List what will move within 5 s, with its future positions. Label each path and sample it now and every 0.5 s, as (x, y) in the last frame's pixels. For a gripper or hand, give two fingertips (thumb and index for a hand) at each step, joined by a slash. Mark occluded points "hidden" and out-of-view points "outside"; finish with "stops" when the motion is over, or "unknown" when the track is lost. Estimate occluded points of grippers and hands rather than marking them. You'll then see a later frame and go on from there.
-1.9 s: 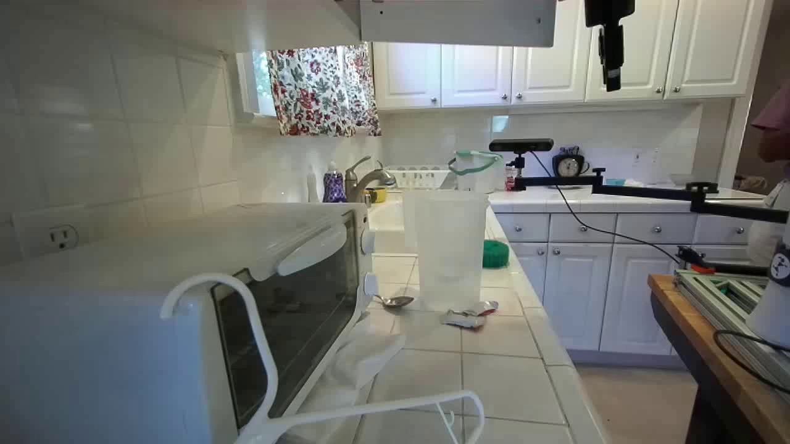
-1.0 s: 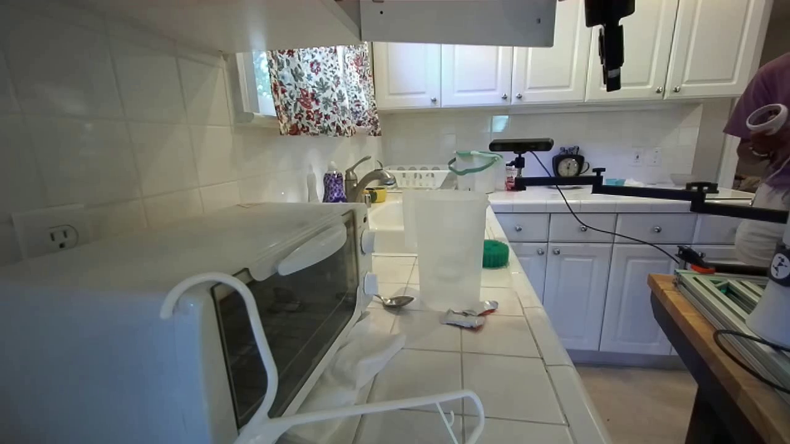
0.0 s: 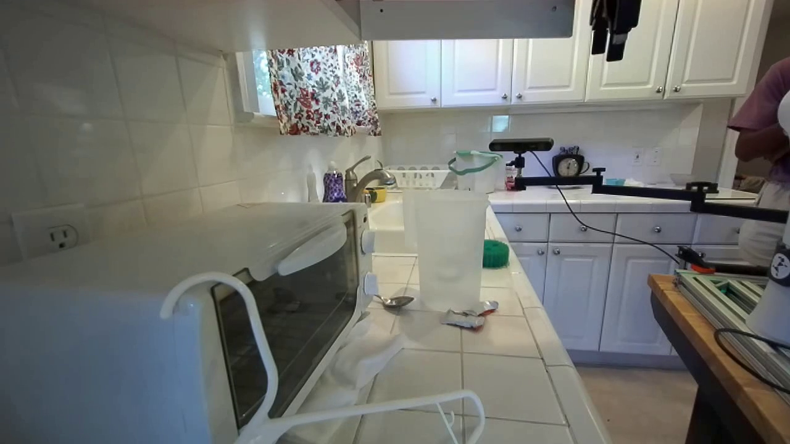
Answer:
gripper: (596, 53)/(612, 61) (587, 43)/(611, 46) (542, 5)/outside (540, 5)/outside outside outside outside outside outside outside outside

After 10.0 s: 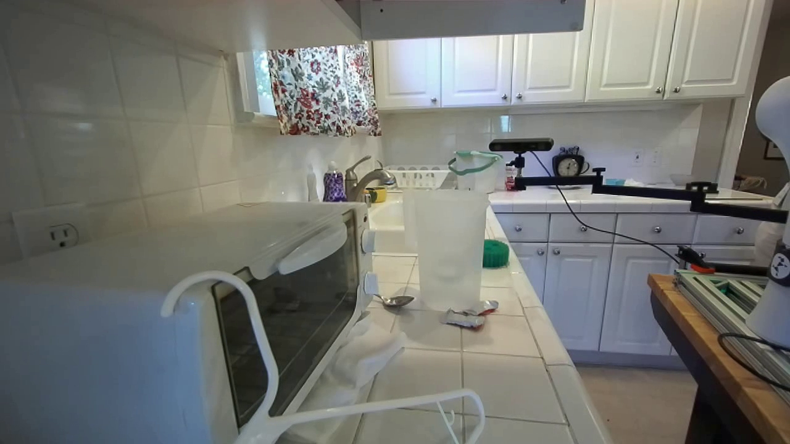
red pitcher lid: hidden hidden hidden hidden hidden (470, 7) (469, 33) (471, 60) (451, 94) (425, 130) (419, 164)
gripper: outside outside outside outside outside outside (478, 17)/(486, 4) (485, 40)/(492, 29) (461, 78)/(466, 70) (440, 108)/(442, 103) (435, 141)/(436, 139)

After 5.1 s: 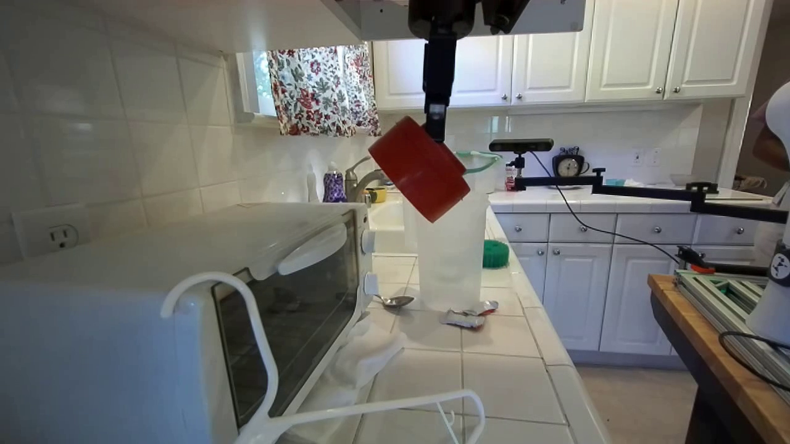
red pitcher lid: (418, 169) (402, 198) (400, 226) (418, 249) (432, 271) (427, 290) (431, 305) (433, 309) stops
gripper: (432, 146)/(433, 144) (419, 173)/(419, 173) (416, 198)/(417, 200) (435, 221)/(437, 226) (442, 238)/(445, 244) (437, 256)/(439, 263) (441, 271)/(443, 279) (443, 280)/(446, 289) (444, 283)/(447, 292) (442, 282)/(445, 291) (438, 280)/(441, 290)

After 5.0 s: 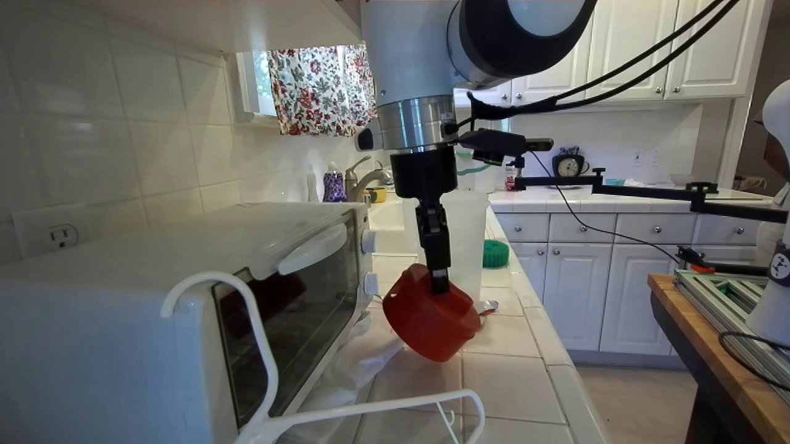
red pitcher lid: (431, 312) (430, 315) (426, 340) stops
human hand: outside outside outside outside outside outside (750, 91)/(735, 103) (753, 79)/(738, 90) (755, 67)/(740, 78) (738, 68)/(723, 80) (730, 62)/(716, 76)
gripper: (438, 280)/(441, 290) (437, 280)/(440, 292) (433, 265)/(440, 292) (421, 240)/(425, 267) (422, 140)/(420, 151) (449, 43)/(457, 34) outside outside outside outside outside

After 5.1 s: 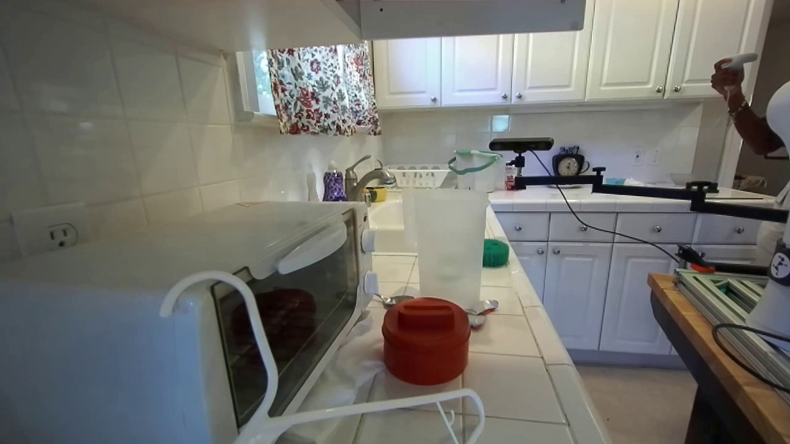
human hand: (729, 62)/(715, 75) (720, 67)/(704, 79) (720, 71)/(704, 82) (748, 63)/(733, 75) (740, 62)/(725, 75) (730, 62)/(715, 75) (719, 62)/(704, 75) (714, 61)/(699, 74) (703, 63)/(689, 78) (693, 64)/(678, 79) (685, 63)/(671, 77)

